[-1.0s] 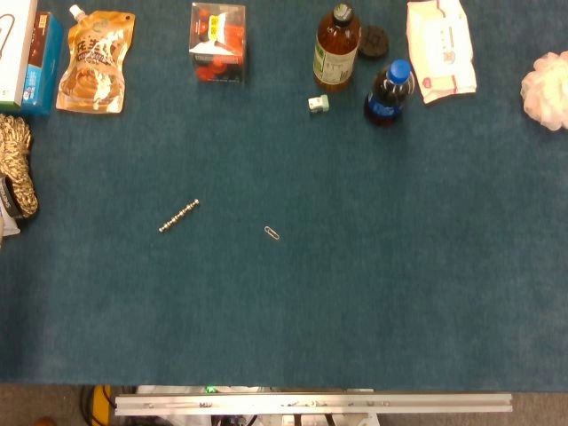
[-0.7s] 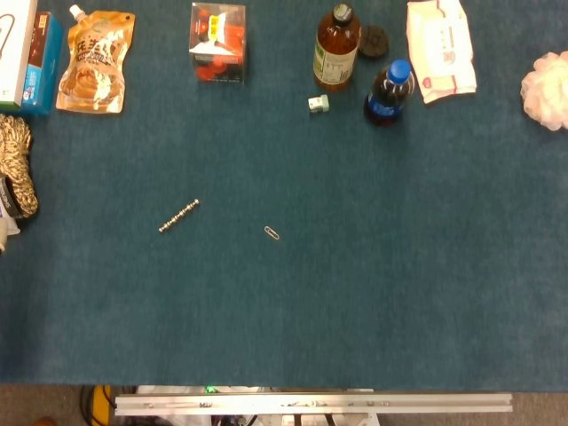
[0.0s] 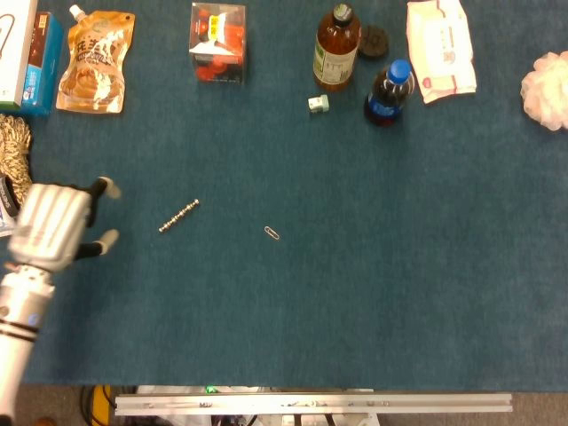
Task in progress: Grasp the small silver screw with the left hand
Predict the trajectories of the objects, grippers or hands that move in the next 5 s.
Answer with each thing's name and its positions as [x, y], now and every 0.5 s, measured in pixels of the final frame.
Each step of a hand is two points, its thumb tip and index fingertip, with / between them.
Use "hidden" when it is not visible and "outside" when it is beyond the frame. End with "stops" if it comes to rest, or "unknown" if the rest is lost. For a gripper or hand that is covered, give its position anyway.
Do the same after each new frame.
small silver beaded screw-like rod: [178, 216] [178, 216] [178, 216] [175, 212] [165, 204] stops
left robot hand: [115, 233]/[117, 194] [163, 233]/[172, 191] [180, 232]/[193, 187] [168, 220]/[179, 175] [147, 208]/[156, 165] [151, 219]/[155, 192] [153, 213]/[153, 197] [153, 212]/[153, 199] stops

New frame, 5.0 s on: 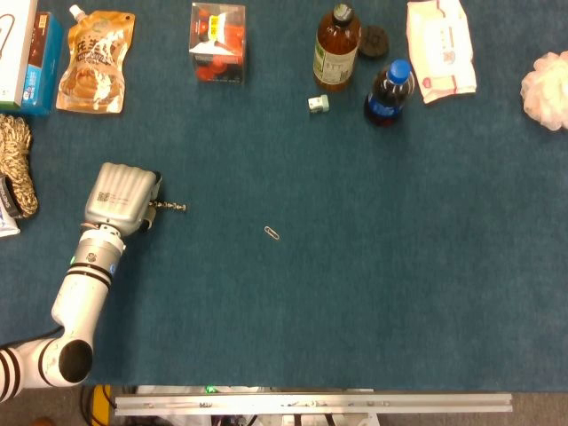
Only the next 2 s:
small silver beaded screw-like rod: [163, 205] [166, 204] [193, 212] [221, 220] [248, 227]
left robot hand: [154, 209]/[154, 198] [156, 209]/[155, 199] [183, 216]/[183, 206] [210, 222]/[211, 212] [237, 229]/[239, 219]

